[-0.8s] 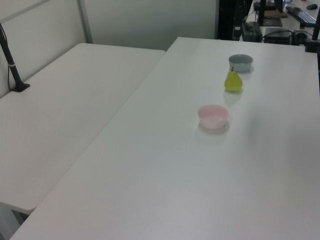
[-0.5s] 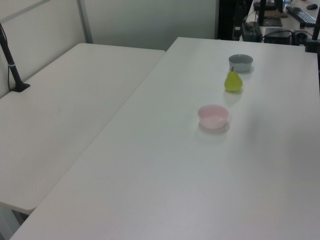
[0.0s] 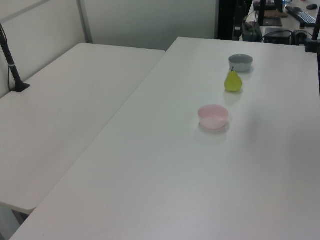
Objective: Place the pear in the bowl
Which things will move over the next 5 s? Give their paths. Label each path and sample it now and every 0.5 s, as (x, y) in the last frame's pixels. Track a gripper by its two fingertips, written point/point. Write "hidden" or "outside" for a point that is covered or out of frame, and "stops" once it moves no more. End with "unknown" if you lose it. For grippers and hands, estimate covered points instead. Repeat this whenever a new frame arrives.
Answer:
green pear: (234, 82) (234, 82) (234, 82) (234, 82) (234, 82) (233, 82) (233, 81) (236, 63) (240, 45) (240, 40) (231, 49)
gripper: (238, 28)/(236, 37) (238, 28)/(239, 37) (245, 24)/(248, 32) (250, 31)/(250, 40) (242, 55)/(240, 65) (238, 72)/(236, 82) (234, 80)/(233, 88) (236, 72)/(235, 78) (242, 46)/(241, 51) (243, 39)/(242, 44) (234, 46)/(232, 52)

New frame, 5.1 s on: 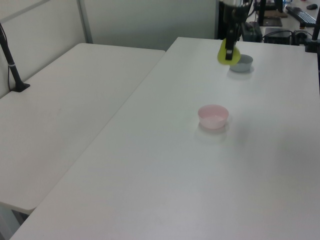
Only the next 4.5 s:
green pear: (229, 53) (220, 84) (214, 100) (213, 108) (215, 112) stops
gripper: (231, 53)/(229, 59) (223, 84)/(221, 91) (215, 101)/(213, 109) (214, 107)/(212, 116) (215, 107)/(213, 118) (213, 99)/(211, 111) (229, 67)/(225, 77) (249, 36)/(244, 45) (244, 29)/(241, 37) (241, 25)/(237, 33)

